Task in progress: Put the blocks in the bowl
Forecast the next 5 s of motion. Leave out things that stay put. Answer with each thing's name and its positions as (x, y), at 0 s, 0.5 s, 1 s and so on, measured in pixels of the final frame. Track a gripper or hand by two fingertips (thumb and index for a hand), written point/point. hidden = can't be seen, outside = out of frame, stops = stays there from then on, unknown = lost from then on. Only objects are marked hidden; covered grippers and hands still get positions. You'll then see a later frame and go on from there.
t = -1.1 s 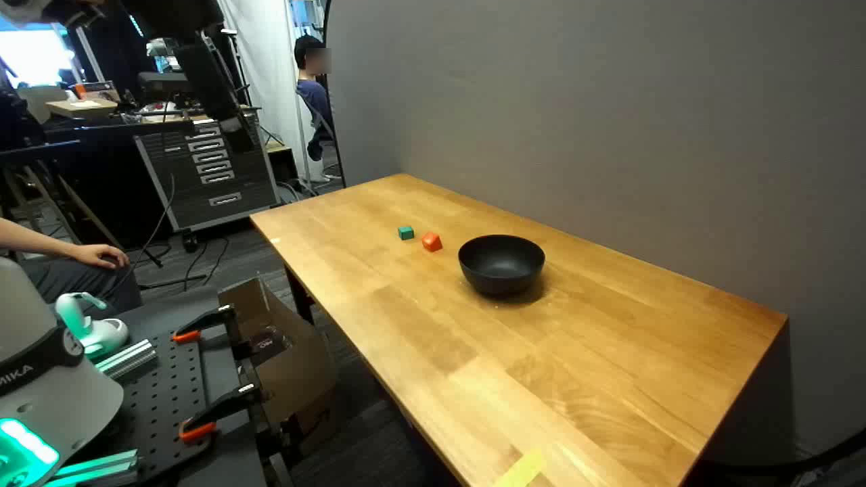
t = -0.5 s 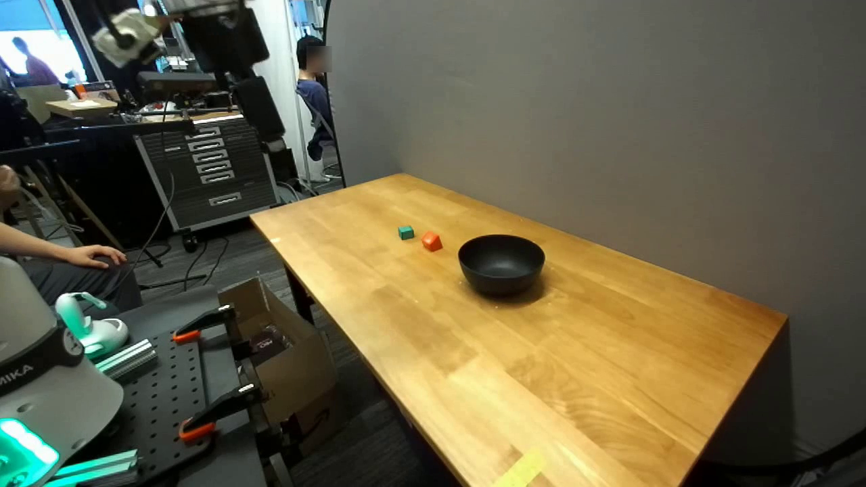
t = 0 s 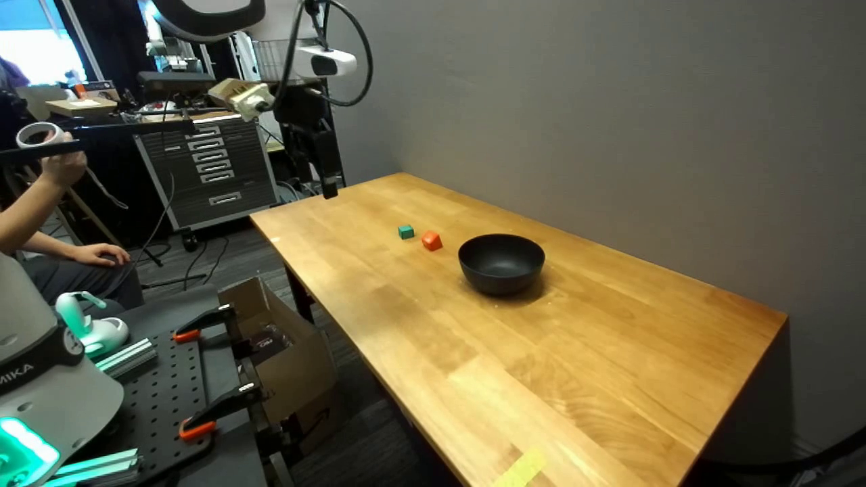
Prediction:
red block: (432, 242) (432, 242) (432, 242) (432, 242) (432, 242) (452, 219) (472, 196) (494, 239) (522, 269) stops
human hand on the left: (62, 139)/(78, 147) (102, 140)/(114, 143) (115, 146)/(129, 146) (118, 159)/(133, 157) (97, 162)/(112, 164) (61, 164)/(77, 173) (24, 166)/(41, 181) (26, 153)/(47, 164) (43, 142)/(63, 147) (68, 157)/(86, 155) (85, 157)/(100, 157)
gripper: (332, 198)/(309, 185) (382, 209)/(355, 198) (428, 223)/(401, 214) (450, 238)/(424, 228) (448, 247)/(425, 237) (445, 244)/(432, 238) (480, 196)/(467, 196) (482, 205)/(462, 205) (428, 199)/(406, 187) (397, 210)/(378, 192) (396, 231)/(379, 214)

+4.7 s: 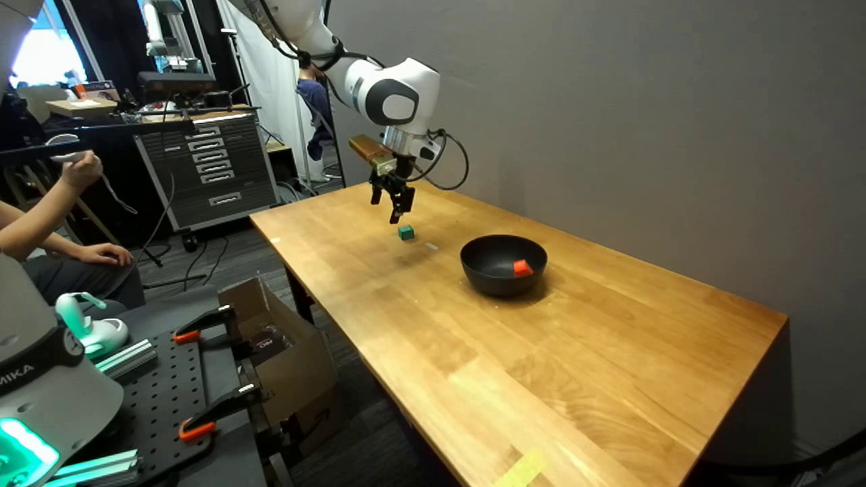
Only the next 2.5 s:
green block: (406, 233) (406, 233) (406, 233) (425, 231) (459, 246) (498, 268)
human hand on the left: (76, 158)/(92, 154) (92, 156)/(106, 158) (92, 156)/(106, 160) (53, 160)/(71, 165) (36, 176)/(56, 178) (30, 198)/(50, 193)
gripper: (393, 223)/(375, 205) (402, 234)/(385, 219) (420, 242)/(404, 232) (427, 239)/(419, 235) (490, 213)/(482, 211) (502, 222)/(487, 220)

